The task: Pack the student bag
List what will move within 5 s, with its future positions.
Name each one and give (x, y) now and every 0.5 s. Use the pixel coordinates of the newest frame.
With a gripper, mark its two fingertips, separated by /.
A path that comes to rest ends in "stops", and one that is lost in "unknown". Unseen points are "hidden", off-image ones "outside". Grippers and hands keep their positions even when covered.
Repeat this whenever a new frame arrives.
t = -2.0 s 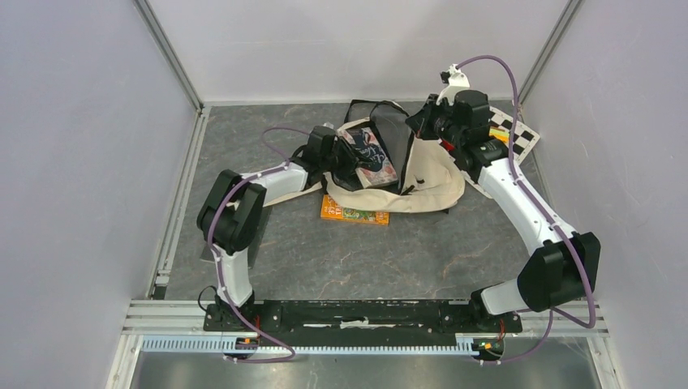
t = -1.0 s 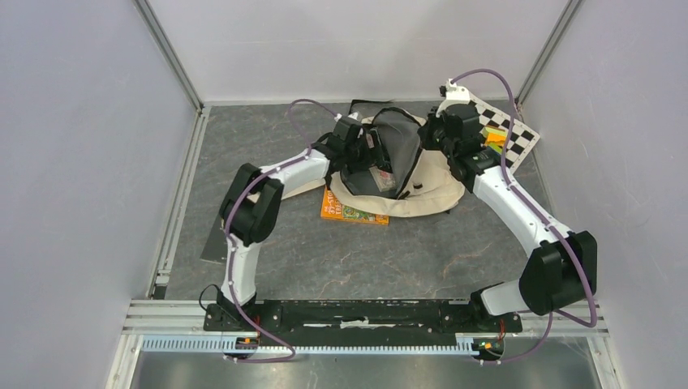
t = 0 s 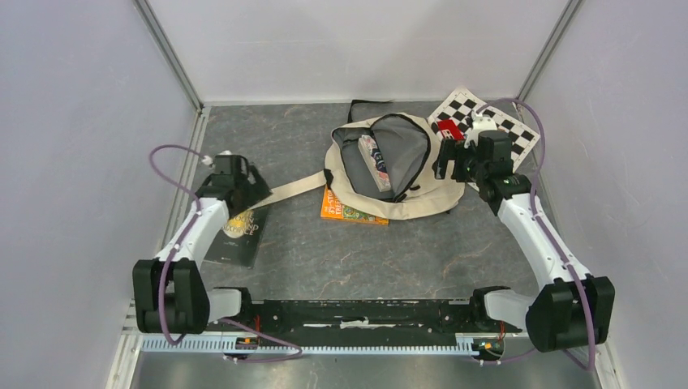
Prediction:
black book with gold emblem: (237, 230) (239, 230) (257, 226) (275, 223) (283, 220) (285, 219) (287, 218) (287, 217) (287, 219) (289, 219) (296, 217)
robot's left gripper: (242, 209)/(266, 194) (203, 234)/(218, 209) (216, 232)/(229, 207) (256, 234)/(272, 212) (260, 242)/(277, 221) (261, 244)/(281, 225) (270, 237)/(290, 220) (270, 237)/(288, 218) (270, 240)/(287, 221) (269, 239)/(285, 220) (268, 232)/(282, 213)
robot's right gripper: (435, 166)/(464, 166) (427, 175)/(454, 172) (426, 176)/(453, 173) (419, 181)/(446, 177) (376, 204)/(401, 192) (324, 221)/(342, 206) (303, 221)/(317, 209) (300, 224)/(314, 212) (296, 226)/(312, 213) (299, 236)/(315, 223) (299, 237)/(315, 224)

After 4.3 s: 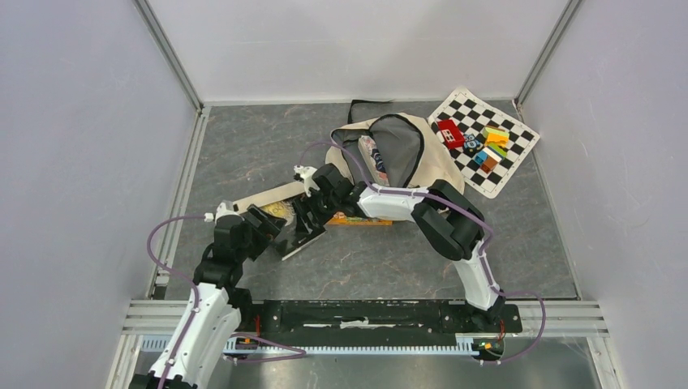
black book with gold emblem: (287, 220) (294, 217) (300, 215) (305, 212) (305, 209) (303, 207) (272, 196) (230, 174) (274, 144) (316, 136) (351, 147)
robot's left gripper: (268, 239)/(285, 220) (268, 233)/(283, 214) (271, 224)/(284, 206) (291, 203)/(300, 190) (293, 214)/(304, 199) (292, 221)/(298, 217) (270, 215)/(274, 213) (223, 190)/(228, 187) (272, 162)/(276, 161) (295, 139)/(298, 138) (340, 157)/(343, 155)
robot's right gripper: (298, 231)/(313, 219) (299, 237)/(315, 224) (303, 241)/(320, 228) (302, 253)/(315, 233) (309, 250)/(322, 229) (310, 248)/(323, 228) (312, 243)/(327, 222) (327, 225)/(347, 204) (372, 176)/(399, 164) (410, 151)/(439, 144) (415, 138)/(415, 138)

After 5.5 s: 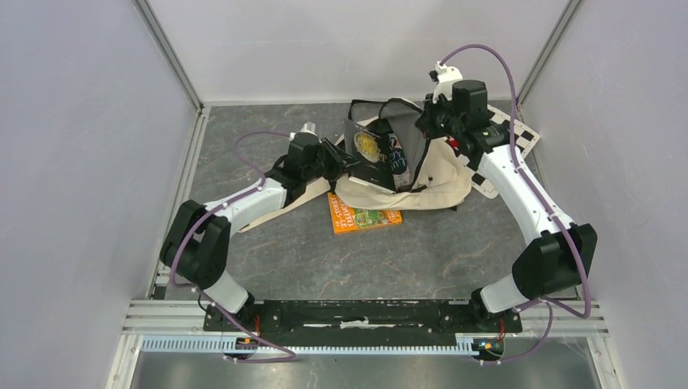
black book with gold emblem: (370, 155) (378, 156) (384, 157) (381, 159) (380, 160) (380, 160) (380, 160) (380, 159) (381, 158) (379, 157) (373, 160)
orange paperback book: (363, 207) (363, 207) (363, 207) (363, 207) (363, 207) (363, 207) (363, 207) (364, 206) (364, 204) (361, 209) (351, 239)
robot's left gripper: (357, 163)/(360, 160) (367, 158)/(369, 155) (389, 164)/(394, 160) (359, 163)/(382, 153) (326, 204)/(348, 195) (319, 228)/(340, 217) (328, 230)/(348, 219) (334, 219)/(353, 208) (335, 217)/(355, 206) (335, 222)/(355, 213) (326, 260)/(348, 255)
robot's right gripper: (419, 121)/(419, 121) (412, 131)/(412, 131) (399, 137)/(399, 137) (421, 150)/(421, 150) (421, 170)/(449, 169) (412, 220)/(435, 217) (393, 236)/(411, 229) (387, 233)/(406, 225) (382, 226)/(402, 216) (377, 230)/(396, 217) (372, 258)/(388, 241)

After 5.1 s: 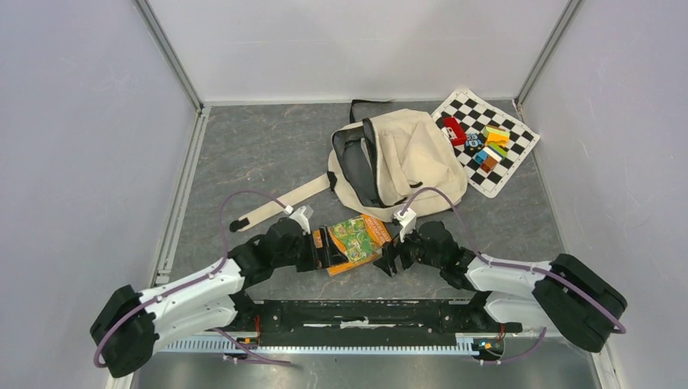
orange paperback book: (351, 244) (350, 244) (348, 243) (347, 243) (348, 243) (346, 241) (342, 240) (340, 218) (343, 209) (350, 208) (350, 206)
robot's left gripper: (325, 263)/(347, 259) (322, 236)/(348, 237) (322, 227)/(346, 228) (322, 251)/(344, 251) (325, 250)/(345, 241) (330, 250)/(341, 242) (332, 249)/(335, 247) (328, 227)/(330, 225) (330, 219)/(332, 218) (333, 217)/(340, 218) (325, 208)/(342, 214)
robot's right gripper: (373, 262)/(390, 244) (378, 258)/(400, 252) (368, 255)/(387, 253) (352, 239)/(373, 236) (359, 250)/(377, 246) (352, 249)/(367, 245) (351, 257)/(367, 252) (361, 233)/(383, 226) (358, 226)/(376, 217) (355, 213)/(358, 211) (356, 214)/(358, 210)

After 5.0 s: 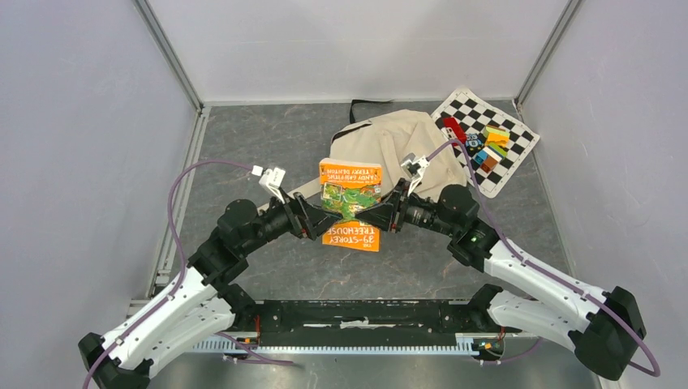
orange paperback book: (350, 205) (347, 217) (343, 219) (309, 208) (282, 203) (278, 205) (289, 196) (315, 180) (348, 164) hidden (373, 168)
robot's left gripper: (324, 208)/(342, 214) (335, 209)/(345, 220) (340, 220)/(341, 224) (305, 207)/(311, 205) (269, 203)/(275, 200) (268, 205)/(274, 202) (274, 207)/(280, 204) (309, 179)/(313, 176) (344, 166)/(346, 163) (367, 168)/(370, 164) (361, 164)/(376, 150)
robot's right gripper: (356, 213)/(358, 210) (355, 221)/(356, 216) (355, 225)/(356, 220) (356, 192)/(380, 176) (332, 191)/(353, 174) (342, 188)/(355, 174) (354, 169)/(354, 169) (377, 157)/(377, 157) (372, 162)/(372, 162) stops

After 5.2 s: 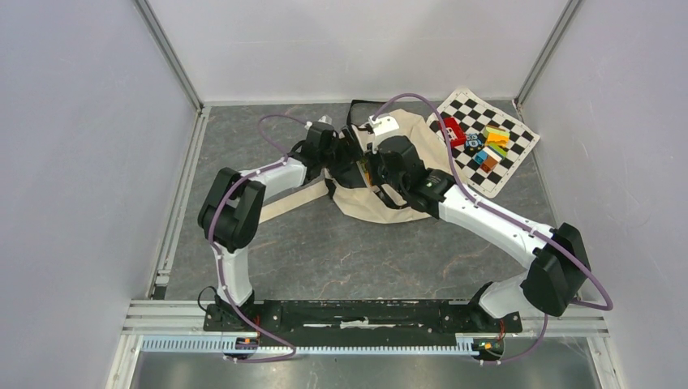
beige backpack: (394, 167) (394, 167) (394, 167) (395, 168) (396, 169) (395, 169) (390, 179) (377, 190) stops
robot's left gripper: (352, 167)/(370, 154) (367, 166)/(369, 165) (363, 173)/(376, 167) (317, 192)/(339, 182) (319, 186)/(339, 172) (335, 178)/(335, 178) (331, 195)/(331, 195) (291, 213)/(309, 205) (307, 214)/(330, 213) (375, 221)/(401, 227) (393, 219)/(405, 222)
robot's right gripper: (367, 164)/(367, 164) (367, 165)/(367, 165) (369, 166)/(369, 166) (367, 183)/(367, 183) (366, 192)/(366, 192) (365, 193)/(365, 193) (357, 202)/(357, 202) (346, 222)/(361, 211) (393, 196)/(422, 187) (428, 214)/(459, 214) (446, 220)/(477, 224)

